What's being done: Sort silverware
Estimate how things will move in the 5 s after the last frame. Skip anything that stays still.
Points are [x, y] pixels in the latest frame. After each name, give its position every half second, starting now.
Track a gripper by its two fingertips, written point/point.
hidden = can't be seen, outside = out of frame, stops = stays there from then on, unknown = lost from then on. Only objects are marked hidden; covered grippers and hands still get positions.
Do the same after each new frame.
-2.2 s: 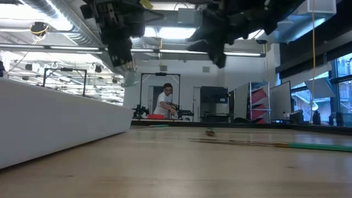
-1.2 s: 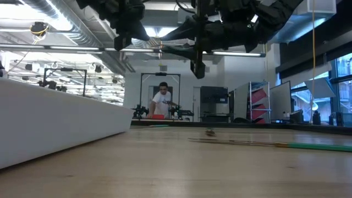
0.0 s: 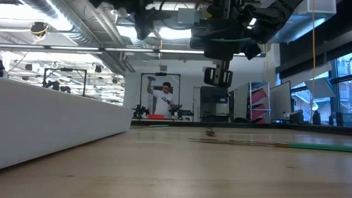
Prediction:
green-handled gold utensil: [206, 40] [207, 37] [207, 44] [198, 42] [193, 44] [187, 46] [161, 38] [91, 10] hidden [4, 59] hidden
robot's left gripper: [170, 16]/[169, 2] [193, 26]/[192, 9] [190, 37]/[188, 22] [193, 54]/[189, 44] [192, 60]/[190, 55] [190, 59]/[190, 58] [165, 49]/[165, 49] [89, 15]/[89, 15] outside outside outside
robot's right gripper: [198, 38]/[198, 38] [209, 30]/[209, 30] [204, 41]/[204, 41] [195, 38]/[195, 38] [191, 42]/[191, 42] [185, 45]/[187, 51] [179, 53]/[182, 61] [183, 62]/[184, 68] [185, 65]/[186, 71] [185, 66]/[186, 72] [184, 69]/[185, 75]

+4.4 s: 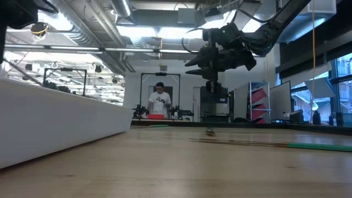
robot's left gripper: outside outside outside outside outside outside [98, 33]/[106, 24] [146, 51]/[151, 44] [156, 95]/[161, 91] [154, 116]/[159, 114] [148, 122]/[153, 122]
robot's right gripper: [185, 66]/[186, 72] [184, 68]/[185, 74] [184, 69]/[185, 75] [184, 70]/[185, 76] [184, 70]/[185, 76] [183, 63]/[183, 69] [180, 56]/[181, 62] [191, 15]/[190, 21] [215, 38]/[217, 44] [215, 40]/[217, 45] [215, 42]/[217, 47]

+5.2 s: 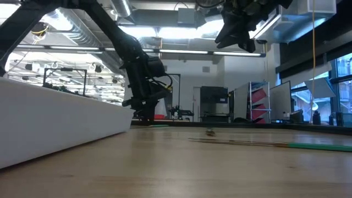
green-handled gold knife: [147, 127] [144, 127] [141, 127] [137, 127] [139, 127] [140, 127] [141, 127] [144, 127] [145, 127] stops
robot's left gripper: [148, 122]/[153, 122] [147, 128]/[152, 128] [135, 128]/[136, 128] [134, 125]/[134, 125] [140, 125]/[141, 125] [139, 123]/[141, 123] [143, 126]/[145, 126] [136, 128]/[137, 129] [139, 130]/[139, 130] [144, 123]/[144, 123] [145, 122]/[145, 122]

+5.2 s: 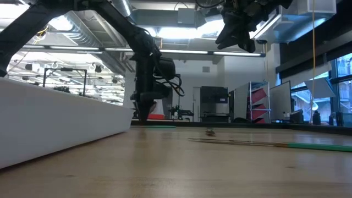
robot's left gripper: [144, 122]/[144, 122] [149, 123]/[152, 125] [142, 126]/[144, 127] [143, 126]/[143, 126] [143, 126]/[143, 126] [145, 124]/[145, 124] [145, 124]/[145, 124] [145, 123]/[147, 124] [145, 127]/[146, 127] [144, 131]/[145, 131] [144, 130]/[144, 130]

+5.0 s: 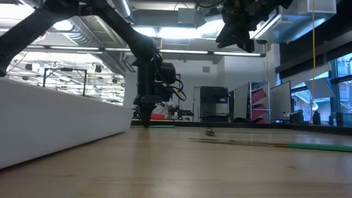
green-handled gold knife: [147, 127] [146, 123] [132, 106] [119, 78] [99, 28] [36, 25] hidden hidden hidden hidden hidden
robot's left gripper: [144, 130]/[144, 130] [151, 121]/[151, 121] [129, 110]/[130, 110] [128, 83]/[128, 82] [114, 35]/[115, 34] [47, 33]/[49, 32] outside outside outside [68, 46]/[79, 40] [184, 30]/[187, 23]
robot's right gripper: [216, 42]/[218, 47] [216, 42]/[218, 47] [216, 42]/[218, 47] [219, 44]/[220, 48] [225, 36]/[225, 41] [253, 13]/[253, 17] [281, 21]/[280, 25] [282, 44]/[282, 48] [279, 35]/[278, 40] [278, 33]/[277, 38] [273, 26]/[273, 31]

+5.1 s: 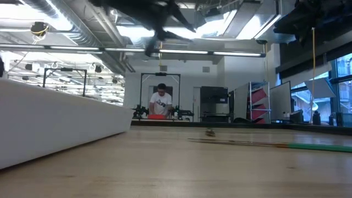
green-handled gold utensil: [210, 132] [210, 132] [210, 132] [210, 132] [210, 132] [210, 132] [203, 131] [193, 131] [186, 130] stops
robot's left gripper: [191, 37]/[195, 30] [226, 65]/[231, 60] [224, 98]/[229, 94] [215, 106]/[222, 102] [209, 122]/[219, 119] [206, 128]/[214, 125] [196, 134]/[203, 133] [195, 134]/[198, 134] [184, 132]/[186, 132] [188, 120]/[188, 120] [189, 122]/[195, 121]
robot's right gripper: [273, 26]/[273, 31] [273, 25]/[273, 30] [274, 32]/[274, 37] [274, 34]/[273, 39] stops

